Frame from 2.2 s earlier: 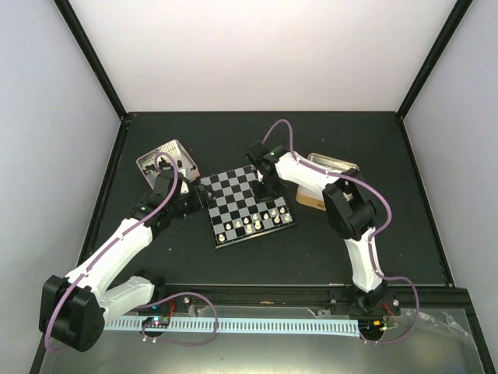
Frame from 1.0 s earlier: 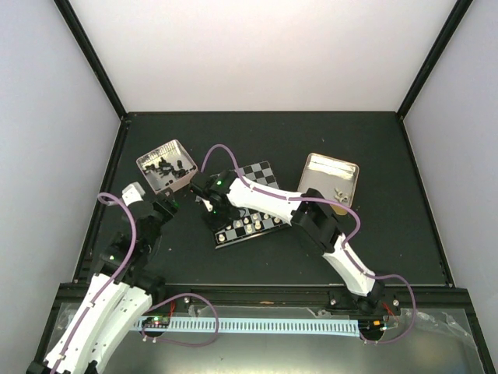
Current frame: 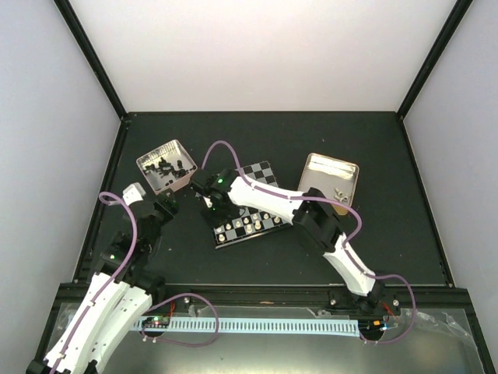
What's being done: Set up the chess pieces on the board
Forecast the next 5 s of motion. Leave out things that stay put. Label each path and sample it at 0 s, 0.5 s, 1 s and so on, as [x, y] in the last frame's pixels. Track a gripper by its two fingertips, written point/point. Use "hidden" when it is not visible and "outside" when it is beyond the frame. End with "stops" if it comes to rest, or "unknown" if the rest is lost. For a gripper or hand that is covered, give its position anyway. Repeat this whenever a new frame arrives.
white chess piece: [339, 194] hidden hidden [339, 194] [339, 194] hidden hidden [290, 164] [251, 175] hidden [246, 192]
left gripper: [172, 198]/[177, 204] [182, 192]/[187, 199] [198, 184]/[202, 191] [207, 176]/[211, 184] [208, 174]/[212, 182] [208, 174]/[212, 182] [215, 173]/[218, 181] [233, 172]/[234, 180] [246, 174]/[247, 180] [251, 180]/[251, 184] [247, 187]/[247, 190]
right gripper: [215, 227]/[222, 224] [273, 194]/[279, 194] [325, 192]/[331, 194] [333, 193]/[339, 194] [334, 192]/[339, 194] [332, 190]/[336, 191] [323, 178]/[327, 178] [290, 166]/[292, 163] [251, 180]/[251, 176] [248, 186]/[248, 180] [261, 190]/[261, 182]

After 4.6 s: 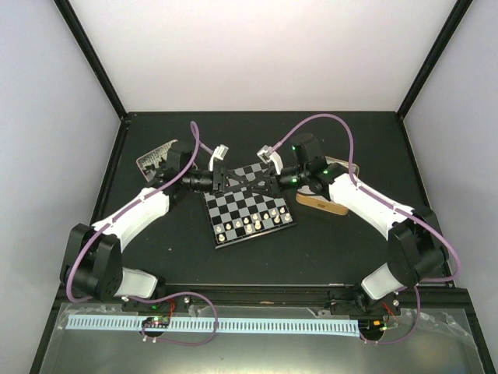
white chess piece: hidden [246, 192] [265, 213] hidden hidden hidden hidden hidden hidden [268, 223] [268, 223]
left gripper: [251, 181]/[251, 184] [246, 189]/[245, 193] [265, 210]/[263, 213] [271, 221]/[267, 224] [271, 223]/[267, 226] [271, 223]/[267, 226] [271, 222]/[266, 226] [270, 220]/[265, 226] [267, 222]/[262, 228] [264, 224]/[258, 229] [262, 224]/[256, 229]
right gripper: [247, 187]/[247, 180] [266, 191]/[266, 183] [305, 188]/[307, 181] [314, 191]/[317, 184] [313, 193]/[316, 186] stops

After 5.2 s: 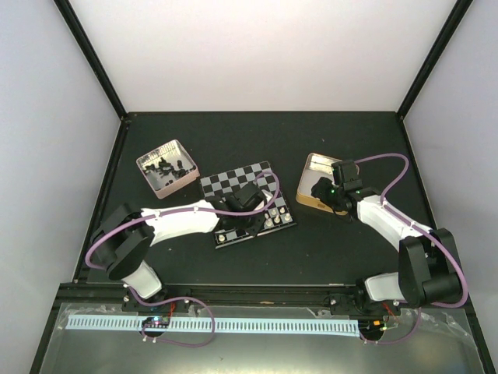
white chess piece: hidden hidden [338, 199] [338, 199] [336, 199] [329, 196] [327, 192] [321, 187] [320, 190] [318, 187] [307, 176]
white chess piece: hidden hidden [347, 197] [347, 197] [342, 199] [332, 202] [332, 207] stops
left gripper: [261, 224]/[254, 229] [259, 220]/[254, 226] [254, 193]/[251, 201] [254, 190]/[251, 199] [254, 191]/[251, 199] [253, 192]/[251, 200] [252, 192]/[250, 200] stops
right gripper: [311, 195]/[314, 188] [312, 187]/[315, 180] [320, 159]/[327, 161] [324, 162]/[329, 161] [329, 166]/[334, 165] [337, 173]/[342, 173] [337, 179]/[342, 180] [318, 182]/[325, 184] [315, 188]/[321, 189] [316, 185]/[320, 186] [306, 174]/[309, 172]

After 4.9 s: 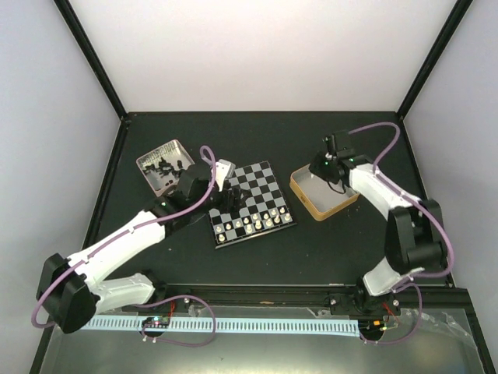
white chess piece: [313, 175] [270, 181] [253, 182] hidden [247, 193] hidden hidden hidden hidden [238, 232] [238, 232]
left gripper: [250, 194]/[248, 203] [256, 199]/[254, 207] [254, 183]/[258, 190] [252, 180]/[254, 183] [246, 191]/[247, 194] [243, 212]/[241, 216] [240, 231]/[237, 234] [241, 231]/[236, 234] [241, 228]/[236, 233] [241, 216]/[237, 223] [234, 200]/[232, 209]
right gripper: [311, 173]/[314, 171] [271, 181]/[270, 177] [254, 180]/[253, 176] [252, 182]/[251, 175] [266, 179]/[264, 172] [282, 175]/[280, 168] [295, 172]/[293, 165] [295, 172]/[292, 165] [294, 173]/[292, 166] [299, 167]/[298, 161] [302, 172]/[307, 171]

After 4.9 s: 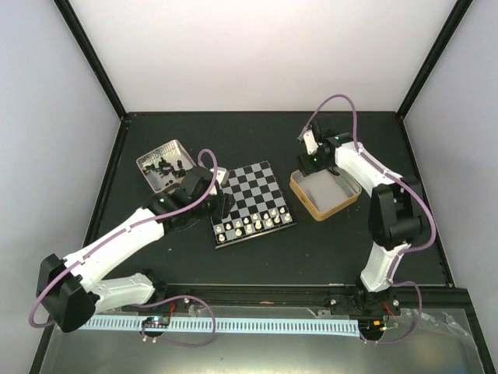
white chess piece: [332, 207] [332, 207] [333, 209] [333, 209] hidden hidden hidden hidden [304, 175] [307, 172] [307, 171]
right gripper: [302, 173]/[307, 172] [303, 168]/[308, 166] [308, 171]/[313, 168] [308, 173]/[312, 170] [304, 171]/[309, 169] [305, 168]/[310, 166] [313, 170]/[318, 170] [324, 176]/[329, 176] [335, 181]/[340, 182] [337, 186]/[342, 188] [322, 172]/[326, 174]

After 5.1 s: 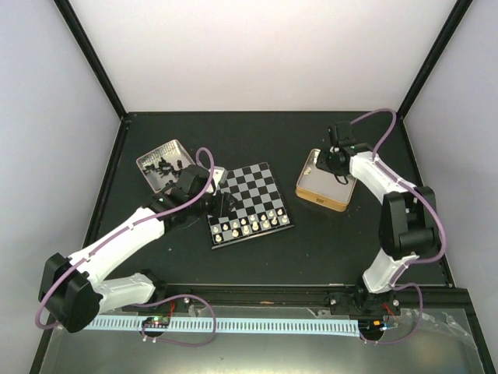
white chess piece: [307, 171] [307, 171] [310, 174] [311, 178] hidden [287, 168] [251, 170] [242, 170] hidden hidden hidden
left gripper: [237, 200]/[235, 209] [237, 200]/[234, 209] [237, 200]/[234, 209] [237, 200]/[234, 209] [238, 199]/[236, 207] [246, 190]/[244, 200] [246, 177]/[247, 185] [244, 171]/[247, 177] [242, 169]/[244, 174] stops
right gripper: [316, 166]/[321, 168] [308, 167]/[314, 170] [308, 171]/[314, 174] [309, 175]/[313, 177] [305, 173]/[308, 174] [289, 169]/[288, 165] [253, 171]/[252, 167] [244, 171]/[243, 168] stops

